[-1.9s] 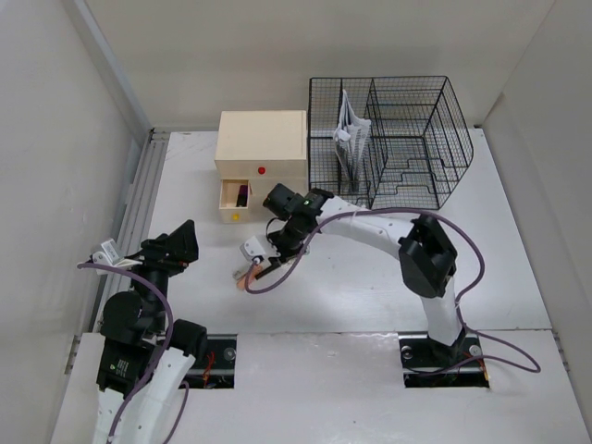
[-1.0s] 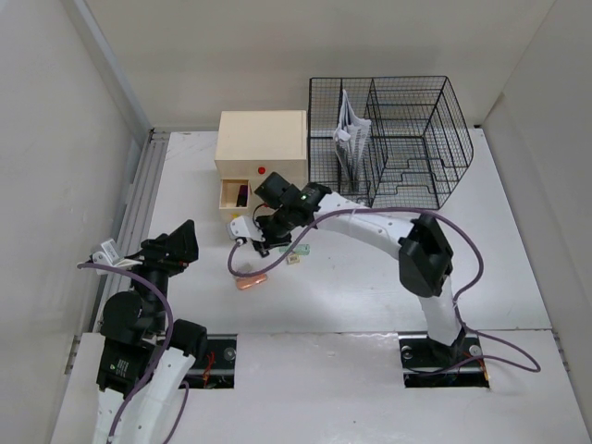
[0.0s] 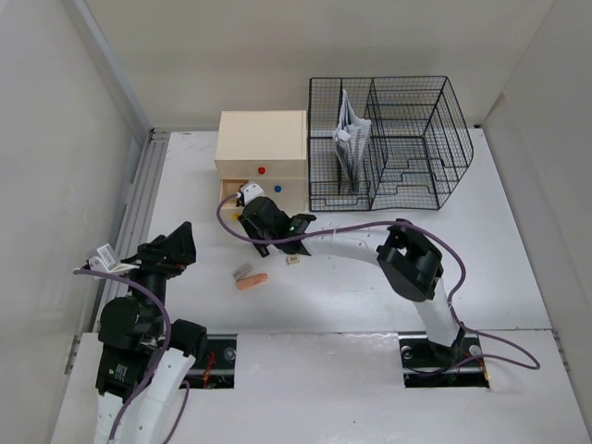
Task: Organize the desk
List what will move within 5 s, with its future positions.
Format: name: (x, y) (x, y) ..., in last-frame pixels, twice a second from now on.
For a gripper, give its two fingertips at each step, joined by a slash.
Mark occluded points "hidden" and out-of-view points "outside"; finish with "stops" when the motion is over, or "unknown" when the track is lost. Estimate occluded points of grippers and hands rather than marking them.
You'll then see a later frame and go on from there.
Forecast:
yellow and black highlighter: (256, 243) (255, 242) (254, 241) (253, 241) (254, 241) (254, 241) (243, 242) (231, 242) (215, 199) (240, 190) (235, 193)
robot's right gripper: (254, 234)/(265, 226) (257, 244)/(268, 237) (254, 244)/(265, 237) (253, 246)/(264, 239) (259, 252)/(270, 244) (262, 249)/(265, 247) (270, 253)/(275, 248) (247, 253)/(249, 246) (233, 207)/(235, 200) (252, 202)/(255, 196) (248, 204)/(253, 198)

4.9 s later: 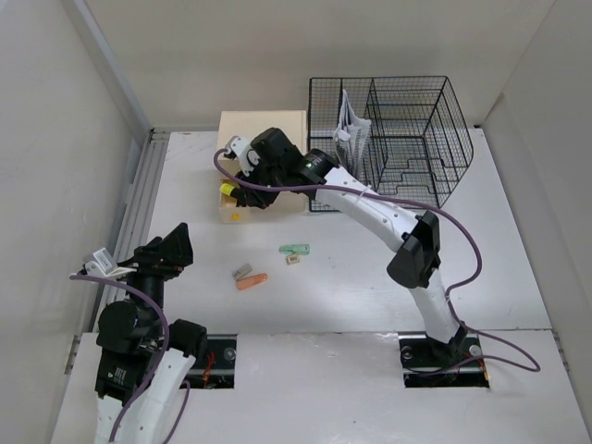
robot's left gripper: (158, 236)/(183, 222) (158, 236)/(183, 222) (158, 236)/(183, 222) (158, 236)/(183, 222) (158, 236)/(183, 222) (158, 236)/(183, 222) (158, 236)/(183, 222) (158, 236)/(183, 222) (158, 236)/(183, 222) (169, 230)/(181, 225) (167, 234)/(191, 222)
robot's right gripper: (248, 203)/(252, 197) (249, 205)/(253, 200) (248, 202)/(253, 198) (249, 199)/(254, 195) (248, 201)/(253, 198) (247, 201)/(252, 198) (247, 202)/(252, 198) (245, 204)/(253, 198) (242, 205)/(251, 197) (256, 215)/(256, 215) (241, 213)/(241, 213)

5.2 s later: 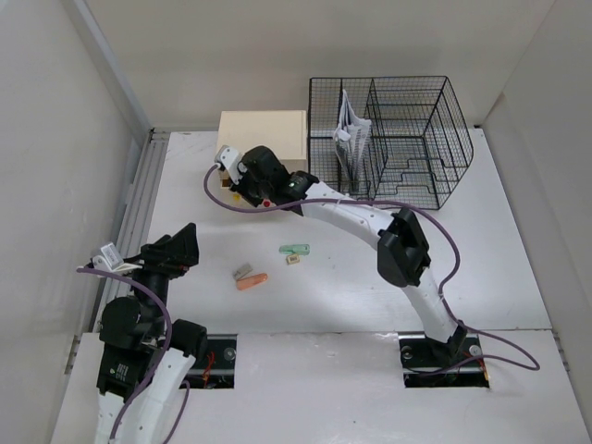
drawer with blue knob: hidden hidden hidden (278, 188) (278, 188) (278, 188) (277, 192) (277, 200) stops
robot's left gripper: (167, 234)/(192, 223) (170, 234)/(193, 222) (232, 228)/(238, 224) (262, 201)/(274, 191) (272, 193)/(281, 184) (277, 188)/(280, 184) (278, 200)/(281, 197) (270, 222)/(285, 210) (257, 206)/(258, 206) (232, 233)/(245, 230) (223, 241)/(240, 235)
robot's right gripper: (242, 192)/(242, 192) (241, 183)/(241, 183) (277, 168)/(293, 139) (332, 140)/(332, 140) (339, 141)/(339, 141) (336, 148)/(336, 148) (332, 152)/(332, 152) (324, 168)/(328, 154) (316, 239)/(315, 235) (304, 258)/(301, 249) (302, 256)/(300, 245)

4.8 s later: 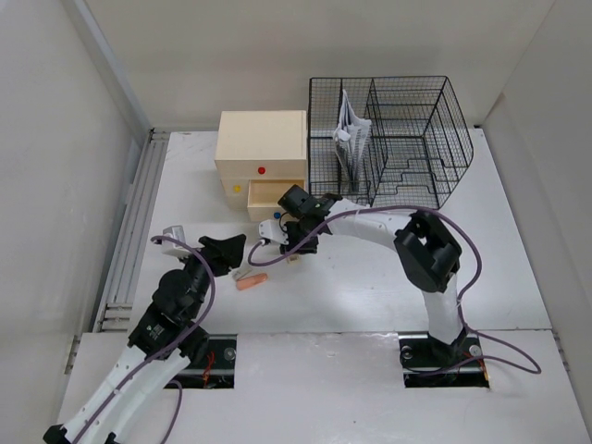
green translucent stick: (294, 249) (294, 249) (268, 204) (268, 199) (269, 199) (269, 199) (269, 199) (269, 199) (269, 199) hidden hidden
robot's left gripper: (226, 240)/(242, 235) (215, 243)/(231, 235) (213, 245)/(227, 237) (218, 246)/(228, 240) (215, 242)/(221, 239) (211, 245)/(217, 241) (210, 245)/(216, 241) (197, 252)/(202, 245) stops
robot's right gripper: (301, 254)/(299, 244) (301, 254)/(300, 247) (274, 209)/(274, 201) (271, 190)/(274, 173) (266, 230)/(262, 216) (262, 278)/(258, 266) (261, 279)/(257, 267) (256, 291)/(253, 284) (258, 276)/(256, 270) (262, 214)/(263, 207) (281, 192)/(286, 177)

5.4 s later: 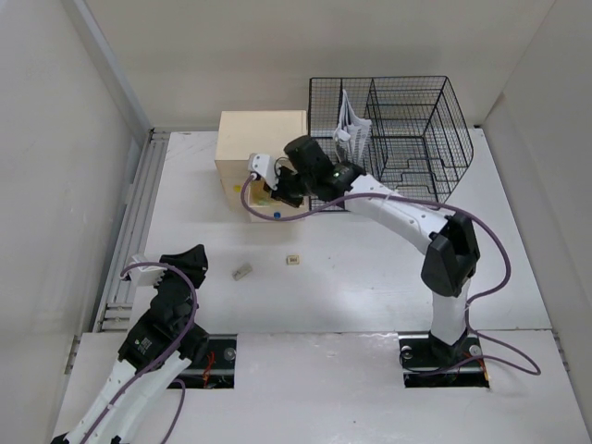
drawer with blue knob: (277, 200) (277, 198) (277, 192) hidden (278, 188) stops
robot's left gripper: (195, 253)/(199, 245) (195, 253)/(200, 246) (195, 253)/(200, 246) (198, 254)/(210, 236) (247, 231)/(248, 230) (258, 209)/(265, 200) (262, 211)/(268, 203) (258, 210)/(264, 201) (268, 204)/(270, 201) (265, 219)/(267, 216) (257, 218)/(260, 214)
robot's right gripper: (274, 198)/(274, 198) (274, 222)/(274, 222) (277, 199)/(277, 199) (285, 187)/(285, 187) (285, 156)/(286, 154) (306, 150)/(306, 149) (318, 144)/(319, 143) (317, 148)/(318, 146) (316, 148)/(317, 146) (314, 150)/(315, 148) (305, 180)/(307, 169)

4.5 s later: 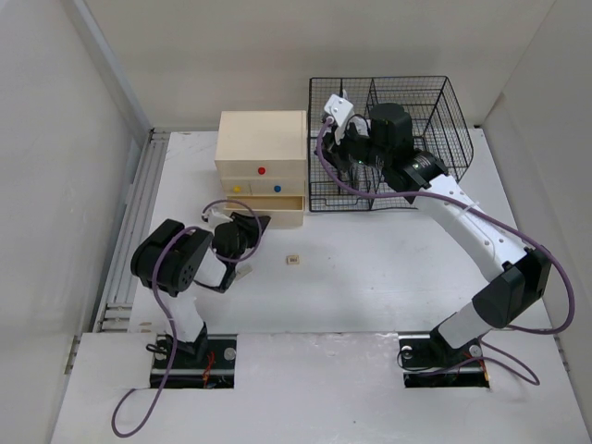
robot's left gripper: (265, 219)/(267, 216) (257, 218)/(260, 214) (249, 220)/(250, 219) (239, 250)/(251, 245) (238, 261)/(249, 255) (238, 269)/(248, 262) (239, 267)/(248, 260) (237, 265)/(247, 257) (238, 252)/(239, 252) (192, 227)/(202, 223) (188, 238)/(215, 248)
robot's right gripper: (314, 150)/(315, 148) (305, 180)/(307, 169) (308, 259)/(304, 247) (291, 265)/(290, 249) (291, 270)/(292, 254) (289, 259)/(290, 257) (268, 207)/(269, 204) (272, 203)/(275, 195) (260, 217)/(260, 216) (255, 279)/(249, 264) (245, 276)/(241, 261)

